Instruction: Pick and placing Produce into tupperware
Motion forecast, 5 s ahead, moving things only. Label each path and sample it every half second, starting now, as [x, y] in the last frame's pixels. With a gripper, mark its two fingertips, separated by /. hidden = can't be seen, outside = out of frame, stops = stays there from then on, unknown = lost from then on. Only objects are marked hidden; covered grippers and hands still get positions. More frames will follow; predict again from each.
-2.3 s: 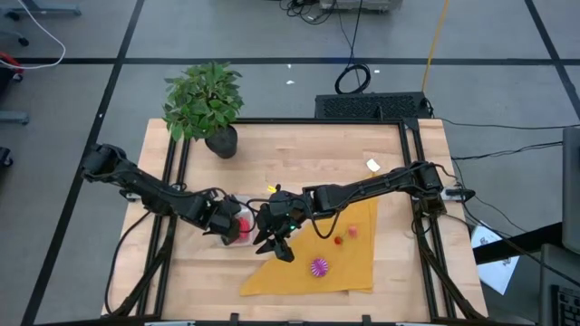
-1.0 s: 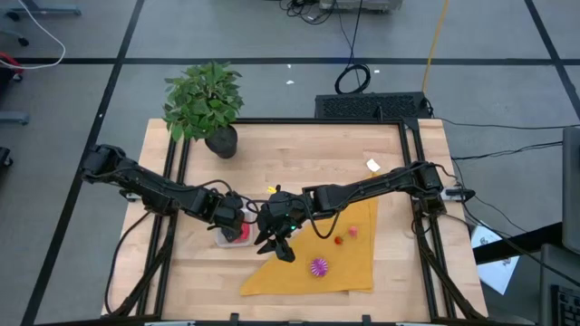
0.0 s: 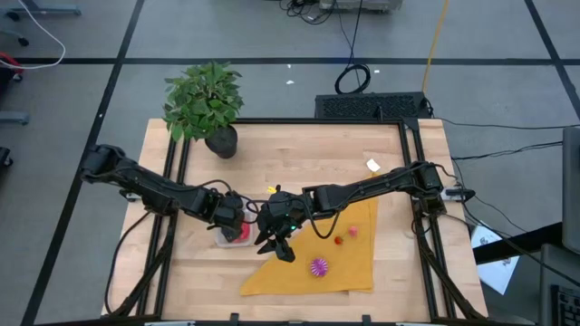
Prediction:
robot's left gripper: [228, 210]/[235, 222] [229, 217]/[233, 231] [214, 233]/[215, 249] [216, 243]/[217, 261] stops
robot's right gripper: [257, 253]/[255, 245] [268, 257]/[266, 249] [285, 267]/[282, 260] [325, 274]/[323, 265] [352, 252]/[353, 243] [359, 237]/[360, 229] [354, 231]/[355, 224] [351, 233]/[351, 225] [353, 231]/[354, 224] [346, 230]/[348, 222] [308, 240]/[308, 232]

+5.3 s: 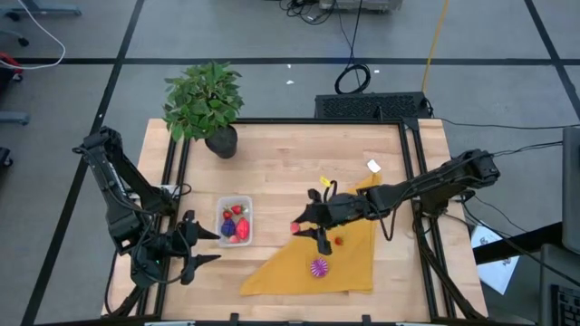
small pink fruit: [295, 227] [275, 228] [262, 229] [258, 228] [256, 227] [254, 223] stops
robot's left gripper: [221, 238]/[221, 256] [229, 226]/[233, 242] [241, 221]/[245, 237] [243, 219]/[246, 235] [247, 215]/[250, 232] [248, 211]/[250, 228] [248, 212]/[250, 228] [251, 213]/[253, 229] [254, 211]/[256, 228] stops
robot's right gripper: [293, 235]/[292, 226] [272, 232]/[270, 223] [255, 237]/[253, 228] [254, 235]/[252, 226] [253, 235]/[252, 226] [250, 229]/[250, 222] stops

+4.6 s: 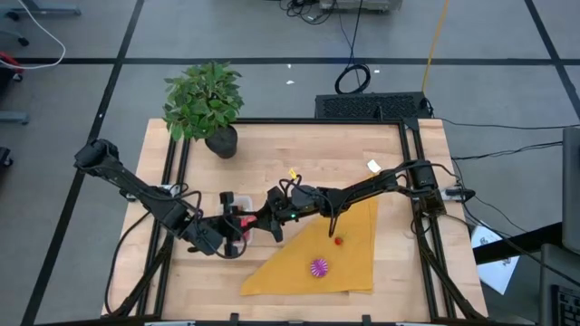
small pink fruit: [250, 220] [250, 220] [251, 220] [246, 221] [234, 222] [233, 222] [238, 220] stops
robot's left gripper: [256, 214]/[256, 223] [256, 215]/[256, 223] [257, 217]/[257, 225] [251, 211]/[252, 219] [229, 216]/[230, 223] [228, 220]/[231, 226] [229, 215]/[233, 221] [230, 216]/[233, 222] [228, 215]/[234, 225] [228, 221]/[233, 236] [224, 230]/[227, 247]
robot's right gripper: [248, 226]/[248, 221] [248, 227]/[248, 221] [248, 231]/[248, 224] [248, 232]/[248, 223] [248, 230]/[248, 221] [248, 229]/[247, 220] [248, 230]/[247, 221] [248, 231]/[248, 222] [248, 231]/[248, 222] [272, 266]/[266, 258] [293, 272]/[288, 260]

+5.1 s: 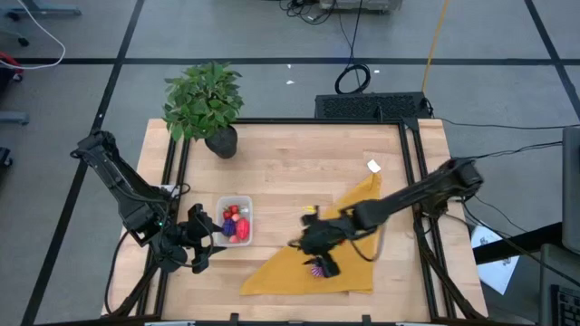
robot's right gripper: [302, 265]/[297, 253] [335, 251]/[334, 238] [340, 245]/[339, 233] [340, 249]/[338, 237] [338, 248]/[336, 237] stops

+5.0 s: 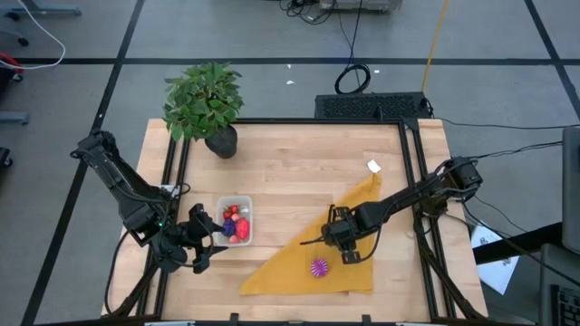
small red strawberry: hidden hidden hidden [274, 227] [247, 224] [236, 221] [233, 223] [230, 226] [230, 226] [230, 221] [228, 215]
robot's left gripper: [226, 230]/[228, 247] [226, 230]/[228, 247] [238, 229]/[241, 246] [240, 226]/[243, 244] [227, 222]/[230, 239] [223, 214]/[226, 231] [226, 208]/[232, 225] [228, 209]/[233, 226] [228, 209]/[232, 227] [223, 209]/[227, 227] [224, 207]/[228, 224]
robot's right gripper: [338, 245]/[337, 239] [327, 243]/[326, 237] [297, 242]/[295, 235] [272, 231]/[271, 224] [242, 228]/[241, 221] [235, 225]/[234, 217] [231, 228]/[230, 220] [229, 230]/[227, 222] [230, 230]/[228, 223] [230, 221]/[229, 214] [230, 216]/[230, 211]

